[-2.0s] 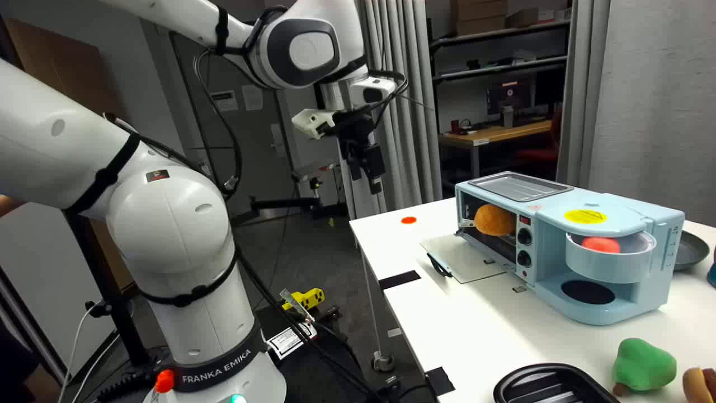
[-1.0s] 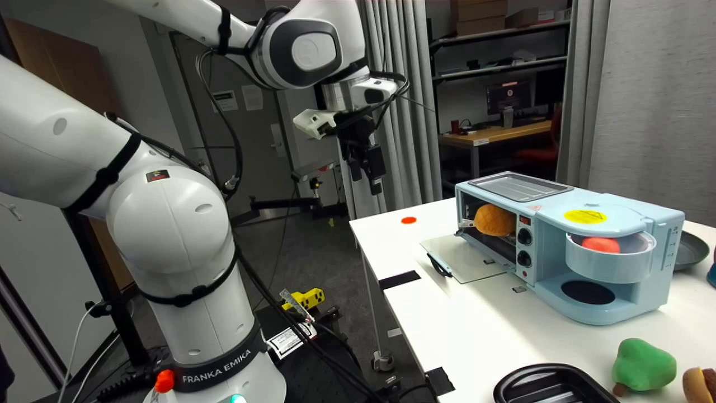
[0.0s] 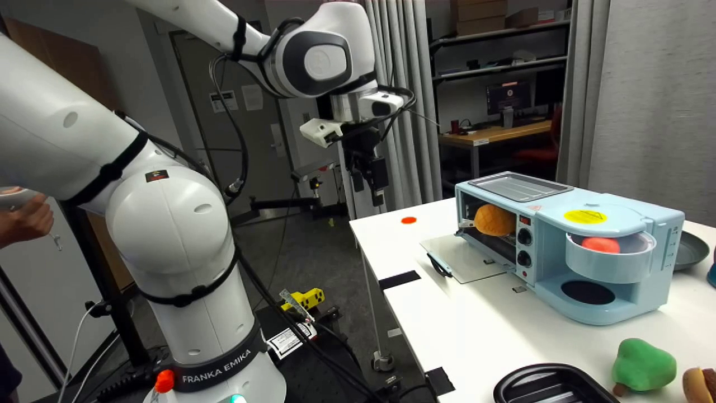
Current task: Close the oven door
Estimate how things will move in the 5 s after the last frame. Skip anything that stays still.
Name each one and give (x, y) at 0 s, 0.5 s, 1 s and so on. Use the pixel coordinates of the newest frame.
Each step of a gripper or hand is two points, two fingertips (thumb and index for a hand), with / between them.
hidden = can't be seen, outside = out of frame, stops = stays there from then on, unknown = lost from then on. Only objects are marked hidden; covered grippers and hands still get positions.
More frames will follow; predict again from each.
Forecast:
operator's hand: (18, 189)/(46, 196) (66, 208)/(95, 209) (98, 211)/(124, 211) (111, 206)/(136, 204) (27, 193)/(57, 199) outside (2, 209)/(19, 213) (7, 207)/(38, 212) (6, 199)/(37, 202) (6, 191)/(36, 192) (4, 181)/(32, 181)
gripper: (379, 203)/(361, 191) (383, 230)/(366, 215) (391, 266)/(374, 253) (400, 281)/(382, 270) (417, 276)/(399, 265) (417, 275)/(399, 265) (421, 278)/(403, 265) (427, 286)/(411, 270) (436, 283)/(420, 267) (447, 281)/(430, 266) (447, 281)/(430, 266)

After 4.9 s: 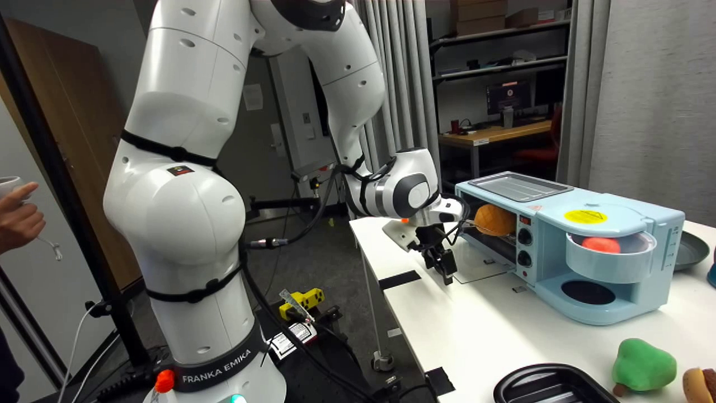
glass oven door: (464, 257) (466, 253) (468, 249) (472, 243) (477, 237) (482, 231) (487, 224) stops
operator's hand: (6, 185)/(36, 185) (1, 171)/(20, 170) (0, 161)/(10, 160) (0, 154)/(5, 150) (1, 150)/(8, 145) (2, 148)/(20, 144) (3, 147)/(31, 142) (0, 133)/(7, 129) outside outside outside
gripper: (447, 281)/(430, 267) (448, 275)/(430, 262) (449, 265)/(430, 253) (452, 255)/(432, 244) (457, 241)/(436, 231) (469, 226)/(446, 218) (480, 224)/(456, 217) (484, 222)/(461, 216) (479, 214)/(455, 209) (471, 202)/(447, 200) (458, 190)/(436, 189)

